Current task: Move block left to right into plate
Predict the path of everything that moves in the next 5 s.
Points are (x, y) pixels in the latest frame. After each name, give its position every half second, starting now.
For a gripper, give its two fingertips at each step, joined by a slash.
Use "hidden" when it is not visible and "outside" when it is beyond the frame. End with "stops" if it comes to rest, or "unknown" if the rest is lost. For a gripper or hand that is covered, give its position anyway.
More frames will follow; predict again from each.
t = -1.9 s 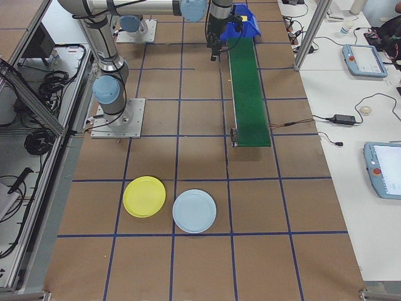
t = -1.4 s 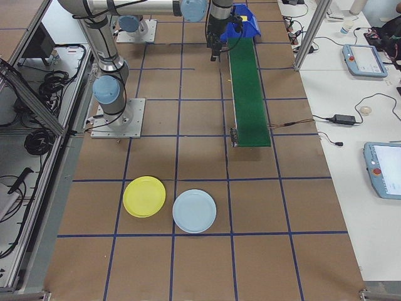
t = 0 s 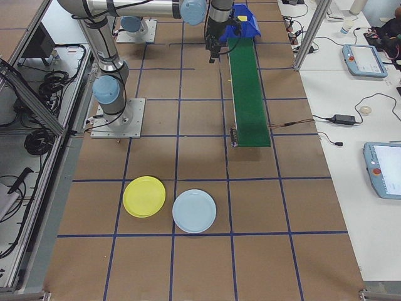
purple block: hidden hidden hidden hidden hidden hidden hidden (240, 37) (241, 40) (242, 44) (243, 48)
right gripper: outside outside (246, 8)/(245, 4) outside outside (240, 23)/(240, 18) (241, 29)/(241, 24) (242, 32)/(242, 26) (243, 24)/(243, 18) (244, 16)/(244, 11) (245, 18)/(244, 13)

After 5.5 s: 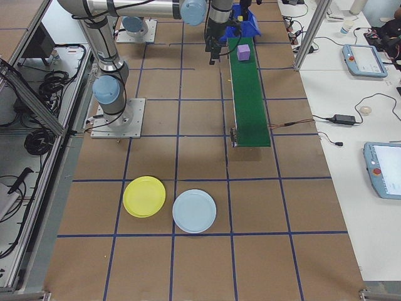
purple block: (244, 52) (244, 57) (244, 62) (244, 66) (245, 70) (246, 74) (246, 78) (246, 81) (246, 84) (247, 87) (248, 90)
yellow block: (242, 20) (242, 18) (241, 16) (241, 14) (241, 24) (241, 33) (241, 41) hidden hidden hidden (244, 60)
left gripper: (212, 65)/(214, 61) (224, 70)/(225, 64) (237, 75)/(237, 68) (249, 79)/(248, 71) (251, 82)/(250, 74) (253, 85)/(251, 76) (254, 87)/(252, 79) (252, 88)/(250, 80) (249, 89)/(248, 82) (250, 91)/(248, 84) (252, 92)/(250, 85)
right gripper: (245, 21)/(244, 16) (244, 19)/(244, 14) (243, 18)/(243, 12) (243, 16)/(242, 11) (241, 17)/(240, 11) (238, 18)/(238, 12) (237, 18)/(236, 13) outside outside outside outside

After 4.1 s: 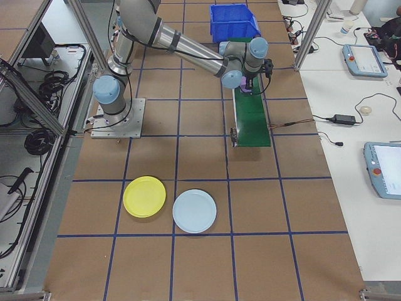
purple block: (246, 85) (247, 88) (247, 94) (226, 146) (207, 192) (202, 200) (198, 208) stops
yellow block: hidden hidden (244, 60) (244, 64) (244, 68) (245, 71) (245, 75) (246, 80) (247, 85) (247, 89) (248, 94)
left gripper: (249, 90)/(247, 82) (250, 91)/(249, 84) (251, 96)/(248, 89) (231, 149)/(226, 141) (214, 195)/(207, 187) (208, 204)/(201, 196) (203, 213)/(196, 205) (206, 212)/(198, 202) (221, 185)/(214, 175) (240, 143)/(236, 133) (258, 103)/(256, 93)

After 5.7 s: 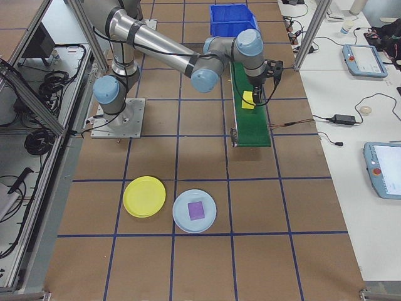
yellow block: (249, 100) (249, 104) (250, 110) (251, 115) (250, 120) (250, 124) (237, 141) (221, 162) (198, 175) (169, 181) (141, 187)
left gripper: (258, 103)/(256, 93) (257, 105)/(255, 95) (259, 111)/(257, 101) (262, 119)/(261, 109) (259, 125)/(257, 115) (255, 131)/(254, 121) (242, 149)/(240, 138) (225, 170)/(224, 159) (203, 185)/(202, 173) (176, 193)/(175, 181) (152, 201)/(151, 189)

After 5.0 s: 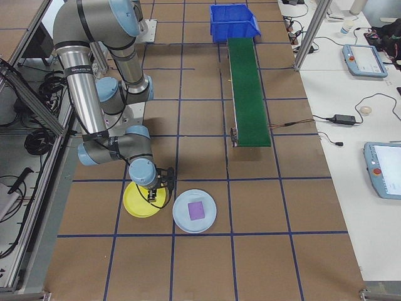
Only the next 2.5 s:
left gripper: (152, 201)/(150, 189) (156, 202)/(154, 190) (188, 162)/(188, 153) (223, 118)/(226, 112) (225, 86)/(227, 81) (224, 77)/(225, 72)

